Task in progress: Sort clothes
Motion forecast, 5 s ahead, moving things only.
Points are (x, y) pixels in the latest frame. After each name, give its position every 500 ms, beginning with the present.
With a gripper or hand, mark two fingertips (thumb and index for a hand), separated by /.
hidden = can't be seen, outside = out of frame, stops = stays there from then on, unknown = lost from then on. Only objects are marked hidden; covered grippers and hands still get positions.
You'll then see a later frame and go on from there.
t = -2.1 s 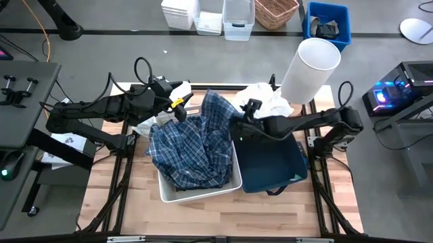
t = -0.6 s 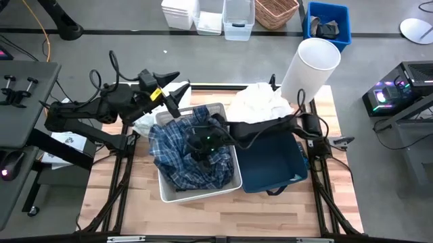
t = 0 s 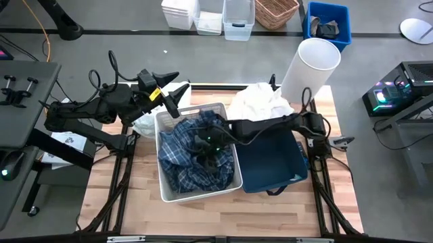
dark blue fabric bin: (269, 157) (269, 157) (269, 157) (269, 157) (269, 157) (269, 157) (273, 163) (273, 163) (273, 163) (272, 166) (272, 170)
large white garment: (261, 104) (261, 104) (261, 104) (261, 104) (261, 106) (260, 107) (254, 101) (262, 131) (270, 156) (271, 161) (269, 166)
robot's left gripper: (179, 73)/(188, 83) (179, 73)/(188, 83) (193, 94)/(200, 105) (205, 106)/(211, 115) (205, 106)/(211, 115) (203, 105)/(209, 114) (198, 96)/(204, 106) (196, 87)/(203, 96) stops
robot's right gripper: (195, 163)/(195, 156) (212, 148)/(208, 134) (245, 122)/(249, 110) (249, 108)/(258, 102) (251, 123)/(258, 116) (253, 120)/(253, 119) (260, 97)/(261, 97) (285, 121)/(285, 120) (279, 164)/(279, 163) (286, 171)/(287, 171) (276, 179)/(281, 172)

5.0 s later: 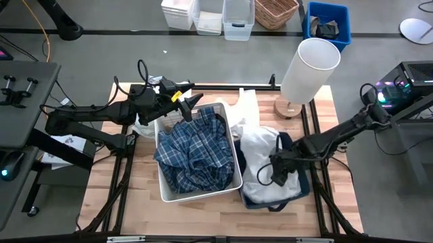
large white garment: (269, 166) (270, 166) (271, 167) (271, 170) (271, 173) stops
small white garment: (242, 113) (242, 113) (242, 113) (242, 113) (242, 113) (242, 113) (242, 113) (242, 113) (243, 115) (244, 117) (251, 130)
robot's left gripper: (195, 85)/(202, 93) (195, 85)/(202, 94) (198, 90)/(205, 99) (198, 90)/(205, 99) (198, 88)/(204, 98) (198, 87)/(204, 96) (197, 86)/(204, 95) (198, 89)/(204, 98) (195, 92)/(195, 101) (191, 91)/(192, 101) (190, 88)/(192, 98)
robot's right gripper: (276, 179)/(281, 172) (269, 137)/(277, 129) (261, 132)/(269, 128) (256, 135)/(259, 133) (256, 135)/(256, 135) (268, 173)/(268, 173) (268, 173)/(268, 166) (245, 126)/(251, 117) (239, 121)/(245, 115) (248, 126)/(248, 125) (258, 114)/(258, 114)

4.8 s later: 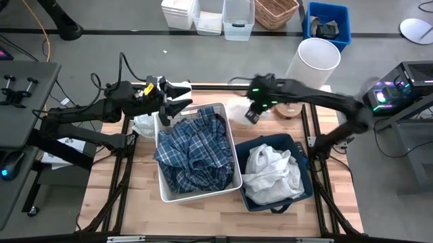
small white garment: (245, 111) (261, 159) (264, 170) stops
crumpled white shirt: (160, 107) (160, 107) (160, 107) (160, 107) (160, 108) (166, 101) (179, 81) (193, 62) (228, 76) (268, 118) (281, 154)
robot's left gripper: (191, 90)/(192, 100) (189, 85)/(192, 95) (189, 84)/(192, 93) (166, 78)/(176, 80) (158, 105)/(169, 107) (160, 115)/(169, 117) (169, 113)/(170, 113) (180, 67)/(182, 67) (216, 49)/(216, 50) (267, 102)/(266, 104) (280, 153)/(280, 154)
robot's right gripper: (250, 110)/(250, 110) (276, 147)/(276, 147) (268, 168)/(269, 165) (265, 132)/(271, 121) (265, 124)/(271, 115) (264, 126)/(271, 117) (265, 126)/(271, 117) (264, 126)/(271, 117) (279, 99)/(288, 91) (295, 85)/(305, 80) (294, 87)/(305, 81)

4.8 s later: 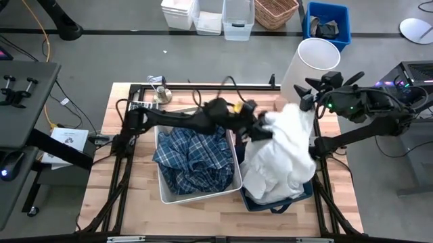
crumpled white shirt: (282, 148) (278, 163) (275, 176) stops
robot's left gripper: (279, 134)/(278, 135) (277, 171)/(277, 172) (273, 163)/(271, 176) (238, 130)/(237, 145) (171, 112)/(170, 120) (159, 120)/(159, 120) stops
robot's right gripper: (294, 86)/(304, 80) (295, 87)/(305, 81) (293, 90)/(303, 83) (289, 95)/(298, 87) (283, 98)/(292, 92) (284, 104)/(289, 99) (287, 119)/(287, 119) (279, 125)/(279, 125) (270, 135)/(270, 135) stops

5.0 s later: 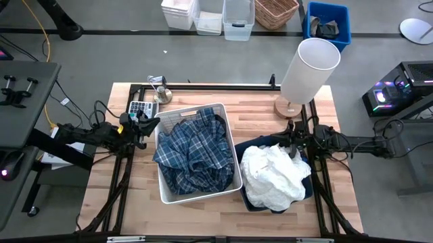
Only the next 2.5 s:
human hand: outside outside outside (1, 180)/(10, 174) (1, 160)/(15, 151) (0, 162)/(10, 153)

